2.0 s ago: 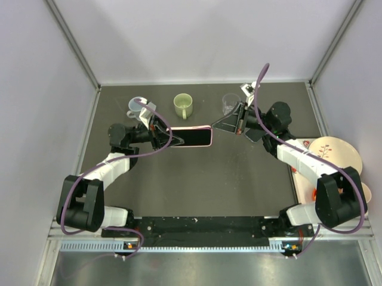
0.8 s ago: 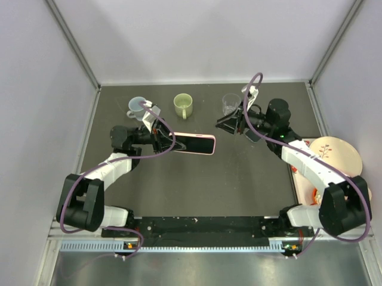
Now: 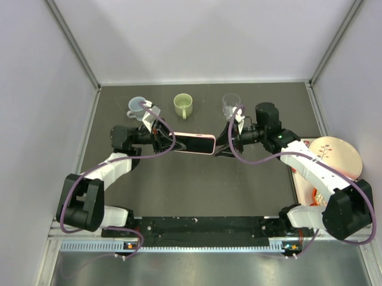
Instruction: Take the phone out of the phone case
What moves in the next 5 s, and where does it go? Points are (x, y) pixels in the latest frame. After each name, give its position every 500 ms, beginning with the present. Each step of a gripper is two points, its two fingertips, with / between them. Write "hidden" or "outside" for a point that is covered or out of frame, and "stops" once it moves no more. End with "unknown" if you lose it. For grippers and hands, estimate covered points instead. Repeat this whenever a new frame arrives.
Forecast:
robot's right gripper: (213, 154)/(212, 146) (212, 157)/(211, 150) (210, 152)/(209, 147) (210, 152)/(209, 147) (210, 150)/(210, 147) (210, 150)/(210, 148) (210, 149)/(210, 146) (210, 147)/(210, 144) (212, 140)/(213, 137) (215, 138)/(217, 131) (215, 137)/(217, 128)

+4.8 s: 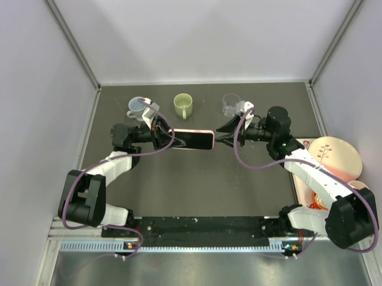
robot's right gripper: (215, 138)/(217, 130) (215, 134)/(217, 125) (215, 131)/(217, 122) (215, 131)/(216, 123) (213, 131)/(215, 123) (213, 130)/(215, 122) (212, 129)/(215, 121) (210, 135)/(212, 126) (211, 138)/(212, 127) (207, 143)/(207, 133) (203, 145)/(203, 136)

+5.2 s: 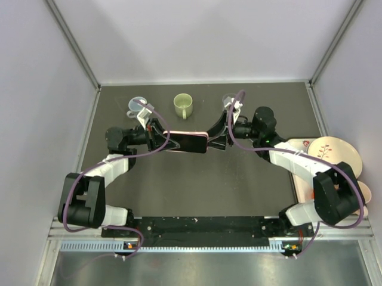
black smartphone: (186, 142) (186, 142) (186, 142) (185, 141) (184, 140) (182, 142) (179, 150) (177, 153) (181, 152) stops
pink phone case: (186, 142) (186, 142) (186, 141) (185, 140) (184, 139) (182, 142) (179, 150) (177, 153) (181, 152) stops
robot's left gripper: (180, 142)/(180, 144) (181, 143)/(180, 144) (180, 142)/(180, 144) (180, 141)/(180, 143) (180, 140)/(180, 141) (180, 131)/(180, 138) (175, 121)/(178, 131) (172, 118)/(176, 130) (168, 110)/(177, 129) (182, 123)/(189, 145) (185, 129)/(190, 152)
robot's right gripper: (202, 144)/(202, 136) (198, 146)/(198, 138) (195, 147)/(195, 140) (193, 145)/(193, 140) (192, 143)/(192, 142) (189, 146)/(189, 146) (187, 154)/(187, 154) (186, 154)/(186, 154) (189, 153)/(190, 153) stops

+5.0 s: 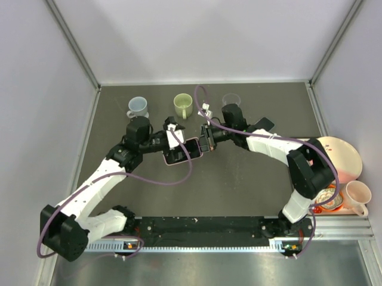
robot's left gripper: (185, 129)/(190, 152) (190, 134)/(194, 157) (193, 137)/(197, 160) (192, 136)/(197, 158) (191, 135)/(196, 155) (192, 136)/(197, 154) (192, 136)/(197, 154) (192, 137)/(197, 154) (191, 136)/(197, 153) stops

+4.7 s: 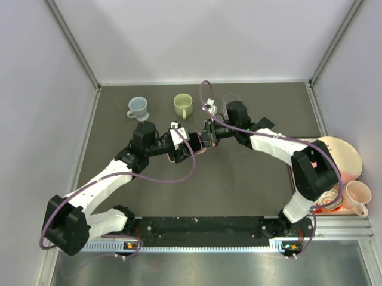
black smartphone: (184, 146) (183, 145) (180, 143) (175, 140) (176, 142) (177, 149) (165, 155) (151, 159) (141, 160) (138, 162) (138, 161)
pink phone case: (187, 147) (187, 147) (187, 145) (189, 141) (190, 139) (194, 135) (198, 132) stops
robot's left gripper: (190, 135)/(196, 152) (189, 134)/(195, 150) (187, 131)/(193, 147) (182, 128)/(189, 142) (184, 131)/(190, 146) (186, 138)/(190, 154) (177, 144)/(180, 161) (159, 152)/(160, 167) (148, 153)/(148, 167) (147, 156)/(146, 170) (147, 156)/(146, 170)
robot's right gripper: (193, 146)/(193, 146) (193, 145)/(193, 145) (193, 143)/(193, 143) (195, 139)/(196, 139) (196, 138)/(196, 138) (201, 135)/(201, 135) (206, 131)/(207, 131) stops

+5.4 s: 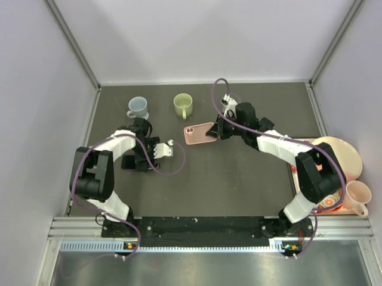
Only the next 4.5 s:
pink phone case: (201, 133) (188, 149) (189, 151) (189, 151) (189, 151) (189, 152) (187, 153) (187, 154) (185, 155) (186, 157)
robot's left gripper: (146, 153)/(146, 171) (148, 148)/(149, 167) (147, 151)/(148, 169) (149, 155)/(149, 173) (148, 153)/(149, 171) (148, 152)/(149, 170) (148, 152)/(150, 170) (150, 149)/(151, 167) (153, 148)/(154, 167) (162, 142)/(165, 161)
robot's right gripper: (207, 133)/(207, 133) (194, 149)/(195, 149) (195, 151)/(195, 151) (195, 151)/(195, 151) (195, 151)/(195, 151) (194, 152)/(194, 152) (193, 153)/(193, 153) (193, 155)/(194, 155) (191, 157)/(193, 157) (192, 158)/(195, 158)

